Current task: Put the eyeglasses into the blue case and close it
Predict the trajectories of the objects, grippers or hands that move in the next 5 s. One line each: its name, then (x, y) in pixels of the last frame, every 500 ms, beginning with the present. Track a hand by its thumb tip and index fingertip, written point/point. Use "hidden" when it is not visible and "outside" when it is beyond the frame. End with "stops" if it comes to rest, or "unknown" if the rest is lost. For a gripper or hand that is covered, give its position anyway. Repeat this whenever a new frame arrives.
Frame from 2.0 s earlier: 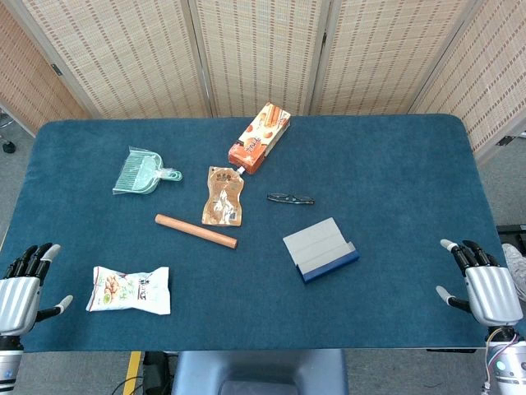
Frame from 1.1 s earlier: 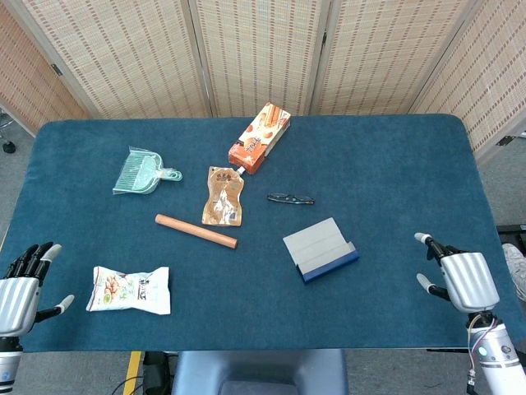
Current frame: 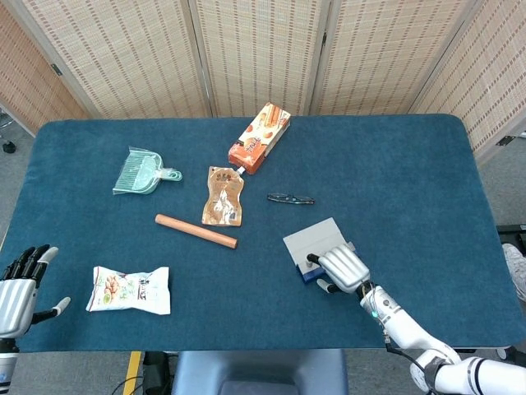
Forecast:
blue glasses case with grey lining: (321, 250) (323, 252) (329, 257) (331, 258) (318, 258) (299, 263) (299, 263) (302, 262) (321, 255) (321, 257) (326, 267)
left hand: (68, 300)/(56, 249) (67, 300)/(57, 251) (73, 300)/(64, 250) (78, 300)/(70, 251) (76, 302)/(69, 253) (75, 303)/(67, 254) (77, 305)/(69, 255) (76, 305)/(68, 256) (77, 305)/(69, 256) (75, 308)/(66, 259) (74, 309)/(65, 260)
right hand: (318, 281)/(309, 263) (323, 285)/(314, 272) (365, 270)/(355, 254) (392, 267)/(382, 255) (358, 252)/(347, 239) (316, 243)/(304, 230) (322, 268)/(308, 254) (336, 271)/(322, 259) (341, 249)/(326, 232) (316, 230)/(304, 220) (313, 251)/(299, 241)

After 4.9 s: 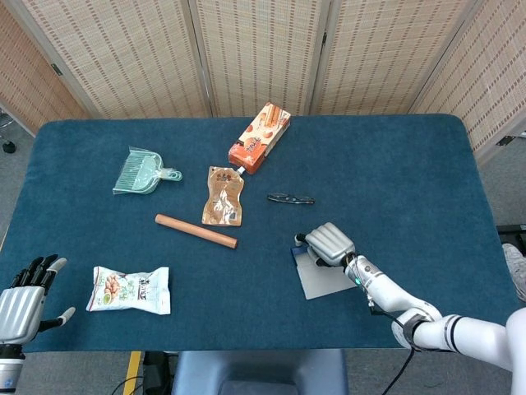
blue glasses case with grey lining: (325, 267) (328, 269) (324, 267) (316, 260) stops
thin-framed eyeglasses: (291, 198) (291, 198) (291, 198) (291, 198) (291, 198) (291, 198) (291, 200) (293, 202) (297, 201) (297, 220) (310, 249)
left hand: (73, 309)/(65, 260) (76, 309)/(68, 261) (74, 309)/(67, 261) (69, 311)/(61, 262) (73, 311)/(65, 262) (68, 314)/(58, 264) (62, 317)/(52, 267) (63, 317)/(53, 267) (65, 316)/(54, 266) stops
right hand: (310, 250)/(298, 243) (331, 256)/(312, 230) (320, 253)/(300, 222) (319, 249)/(298, 218) (311, 221)/(301, 193) (298, 212)/(288, 190) (288, 207)/(281, 188) (290, 209)/(284, 192) (294, 207)/(288, 193) (295, 223)/(288, 210) (310, 250)/(300, 238)

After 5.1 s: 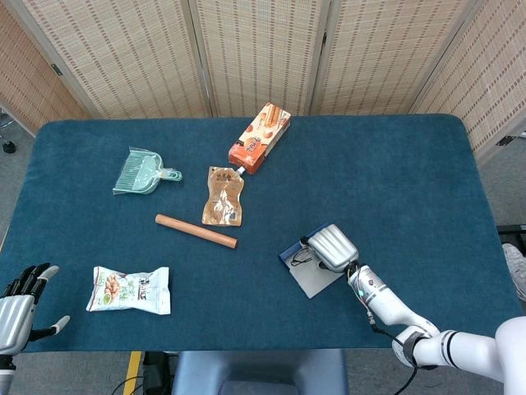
thin-framed eyeglasses: (312, 254) (311, 262) (311, 262) (311, 262) (312, 264) (316, 272) (315, 271) (310, 268) (309, 263) (309, 261) (311, 254)
right hand: (313, 256)/(302, 244) (331, 274)/(305, 239) (330, 271)/(303, 230) (329, 269)/(308, 236) (340, 274)/(328, 255) (343, 280)/(330, 257) (334, 277)/(310, 234) (313, 269)/(293, 231) (310, 261)/(291, 224) (306, 267)/(285, 231) (284, 276)/(263, 241)

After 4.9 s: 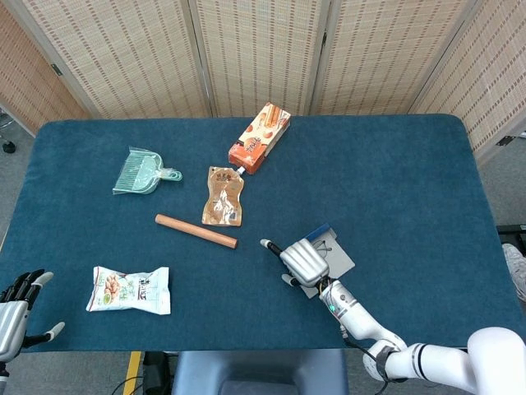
blue glasses case with grey lining: (316, 260) (316, 260) (324, 254) (324, 254) (325, 253) (325, 253) (319, 252) (315, 250) stops
thin-framed eyeglasses: (311, 254) (311, 253) (319, 246) (321, 249) (323, 250) (322, 248) (315, 242) (312, 238) stops
left hand: (63, 324)/(52, 274) (63, 324)/(52, 274) (66, 323)/(55, 274) (67, 323)/(56, 274) (69, 323)/(58, 274) (70, 323)/(60, 273) (67, 324)/(57, 275) (66, 325)/(55, 276) (70, 323)/(60, 274) (73, 323)/(64, 274) (74, 323)/(65, 273)
right hand: (284, 276)/(262, 242) (286, 274)/(265, 239) (295, 268)/(275, 233) (305, 268)/(286, 232) (321, 267)/(298, 228) (331, 265)/(307, 225) (311, 261)/(287, 223) (305, 255)/(284, 218) (324, 265)/(309, 232) (343, 267)/(332, 236) (347, 269)/(337, 236)

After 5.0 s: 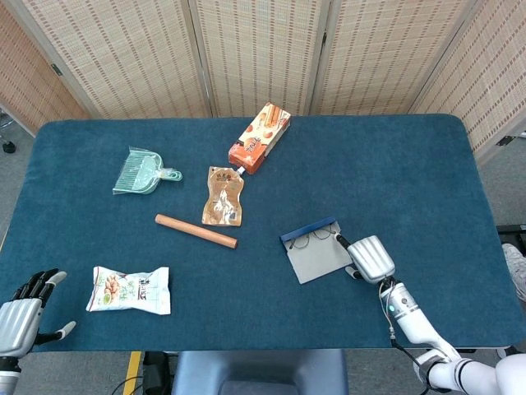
blue glasses case with grey lining: (315, 249) (315, 249) (310, 246) (304, 239) (303, 238) (311, 247) (308, 244) (299, 236) (290, 228) stops
thin-framed eyeglasses: (311, 237) (311, 236) (307, 234) (302, 232) (302, 230) (311, 243) (308, 243) (299, 236) (288, 230) hidden hidden
right hand: (347, 269)/(337, 236) (345, 268)/(335, 237) (341, 264)/(329, 232) (328, 253)/(315, 227) (318, 256)/(311, 241) (328, 261)/(322, 247) (322, 256)/(315, 242) (312, 247)/(305, 232) (298, 235)/(291, 221) (288, 231)/(269, 197) (293, 228)/(273, 192)

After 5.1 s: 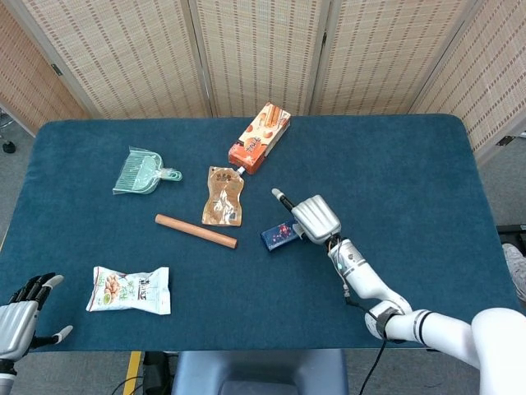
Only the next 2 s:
left hand: (71, 328)/(62, 277) (73, 328)/(65, 278) (74, 327)/(66, 276) (78, 321)/(71, 271) (85, 309)/(78, 260)
right hand: (294, 227)/(274, 191) (307, 244)/(283, 208) (306, 241)/(288, 212) (331, 237)/(315, 201) (385, 252)/(376, 208)

